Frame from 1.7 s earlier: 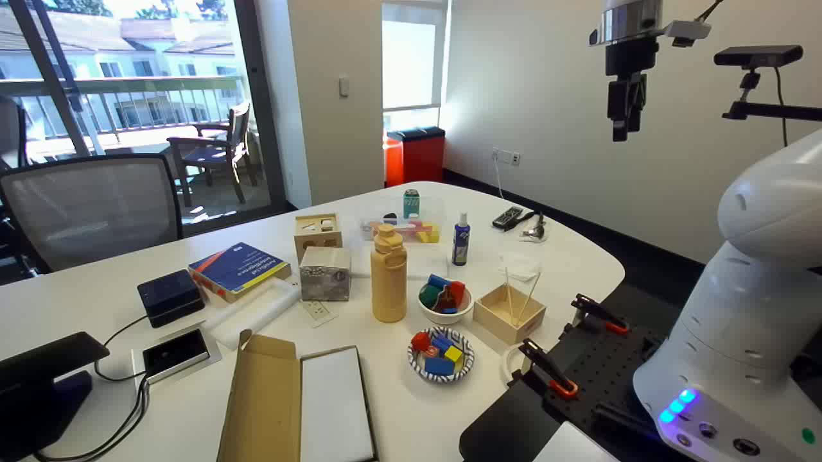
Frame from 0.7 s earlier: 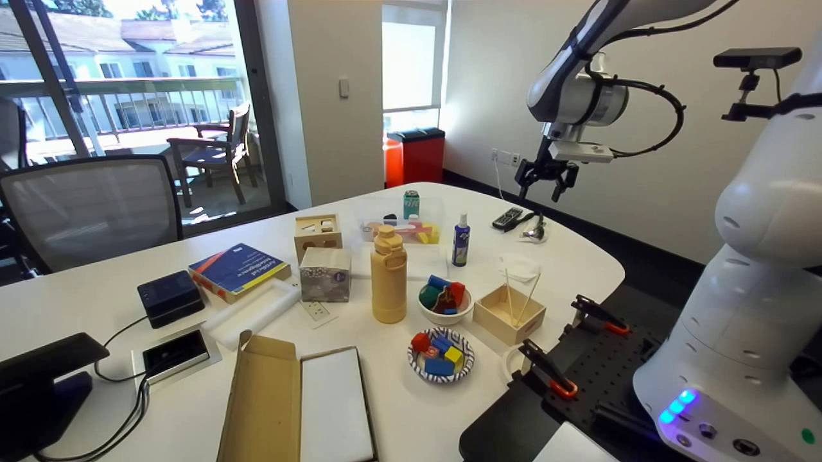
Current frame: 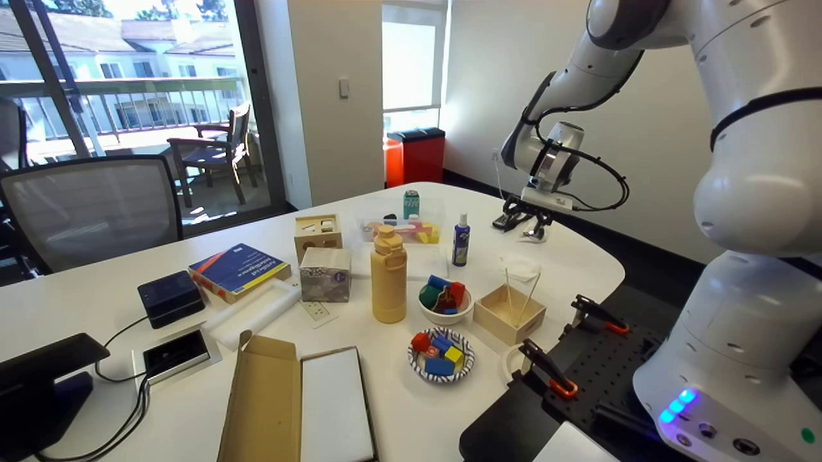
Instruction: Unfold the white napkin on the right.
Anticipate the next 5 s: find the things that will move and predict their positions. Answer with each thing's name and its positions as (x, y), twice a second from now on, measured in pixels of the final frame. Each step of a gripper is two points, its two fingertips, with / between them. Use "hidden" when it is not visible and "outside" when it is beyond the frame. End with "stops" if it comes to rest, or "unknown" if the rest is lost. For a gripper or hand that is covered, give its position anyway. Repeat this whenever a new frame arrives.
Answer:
white napkin: (520, 268) (520, 268) (520, 268) (518, 267) (515, 263) (511, 253) (507, 239) (505, 240) (504, 248) stops
gripper: (535, 231)/(509, 224) (537, 253)/(511, 246) (535, 261)/(510, 254) (528, 264)/(512, 260) (518, 258)/(517, 258) (514, 244)/(513, 243) (511, 224)/(510, 224) (519, 217)/(519, 217) (519, 237)/(507, 232) (523, 249)/(500, 237) (517, 244)/(495, 231)

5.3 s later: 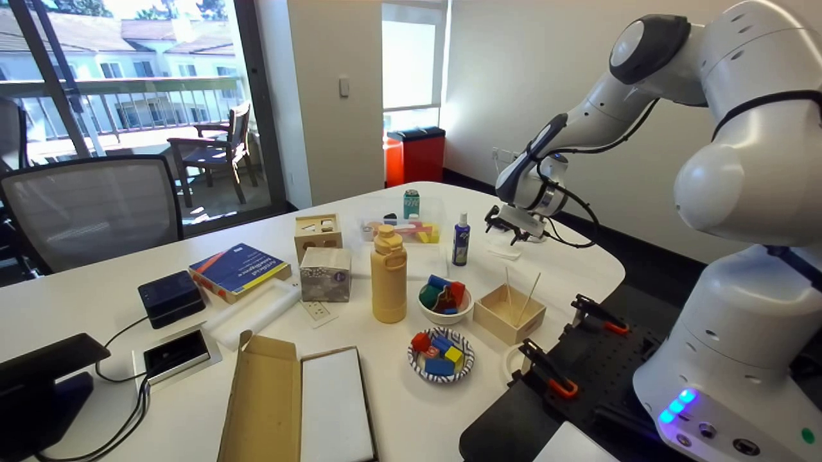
white napkin: (503, 250) (503, 250) (503, 250) (503, 250) (503, 250) (502, 248) (502, 245) (511, 237) (521, 229) (515, 241) (504, 256)
gripper: (512, 243)/(490, 232) (507, 244)/(484, 236) (505, 247)/(481, 241) (499, 249)/(485, 246) (492, 246)/(492, 246) (489, 245)/(489, 245) (494, 236)/(494, 236) (507, 228)/(506, 228) (520, 207)/(519, 206) (519, 229)/(518, 229) (520, 240)/(516, 238)

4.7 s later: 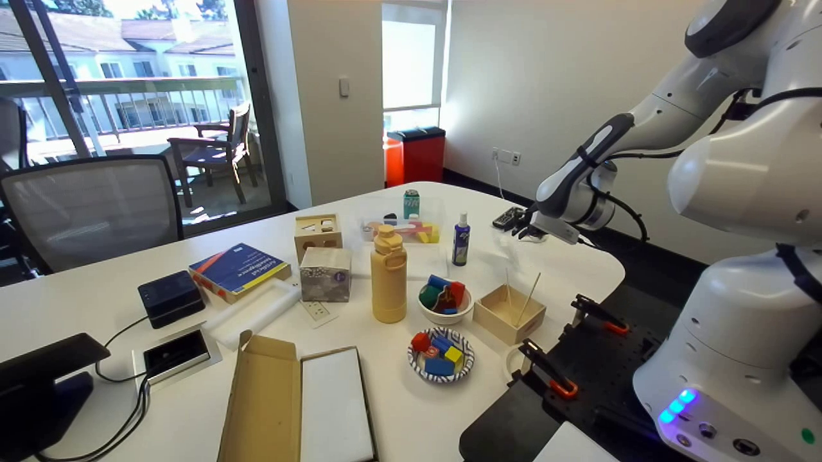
white napkin: (507, 250) (502, 259) (498, 266) (498, 266) (498, 266) (497, 265) (495, 263) (493, 257) (503, 246) (513, 234) (534, 237)
gripper: (521, 236)/(515, 234) (520, 245)/(516, 242) (518, 255)/(501, 246) (516, 255)/(492, 246) (519, 259)/(503, 255) (514, 261)/(501, 258) (505, 257)/(505, 257) (505, 250)/(505, 250) (516, 229)/(516, 229) (524, 223)/(524, 223) (539, 213)/(539, 212)

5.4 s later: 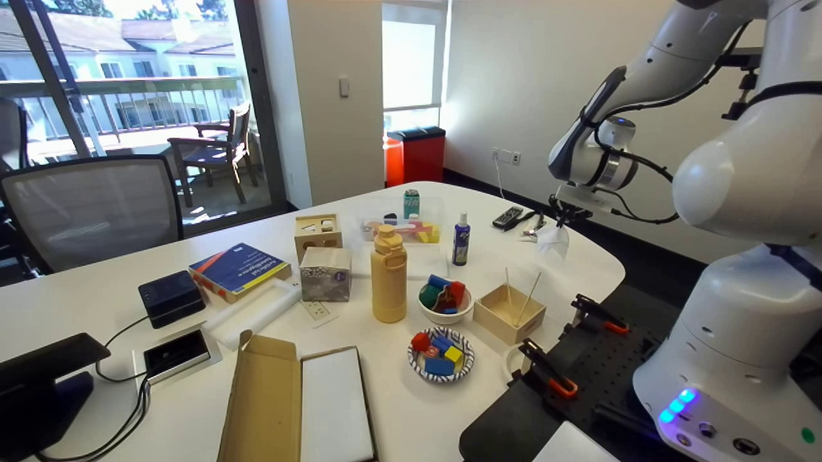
white napkin: (552, 243) (527, 254) (521, 257) (520, 258) (521, 259) (522, 261) (518, 263) (506, 263) (491, 264) stops
gripper: (560, 225)/(560, 225) (535, 240)/(535, 240) (521, 239)/(521, 239) (524, 244)/(516, 239) (531, 250)/(510, 237) (539, 260)/(517, 247) (530, 260)/(508, 247) (512, 255)/(490, 243) (495, 258)/(475, 242) (492, 263)/(473, 245) (491, 254)/(473, 234)

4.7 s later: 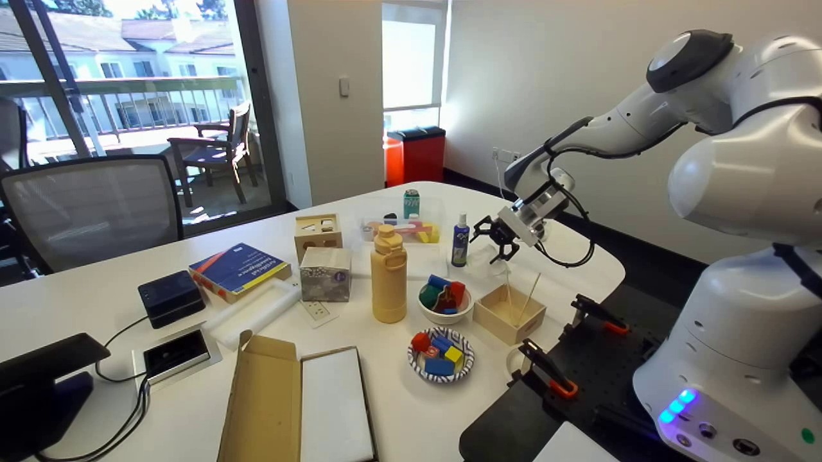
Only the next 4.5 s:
white napkin: (488, 266) (488, 264) (489, 264) (492, 265) (498, 265) (511, 263) stops
gripper: (492, 263)/(473, 244) (494, 246)/(476, 227) (507, 258)/(487, 243) (511, 269)/(488, 256) (514, 268)/(492, 256) (531, 262)/(508, 250) (544, 261)/(520, 250) (536, 235)/(512, 224) (542, 218)/(516, 207) (538, 214)/(511, 203)

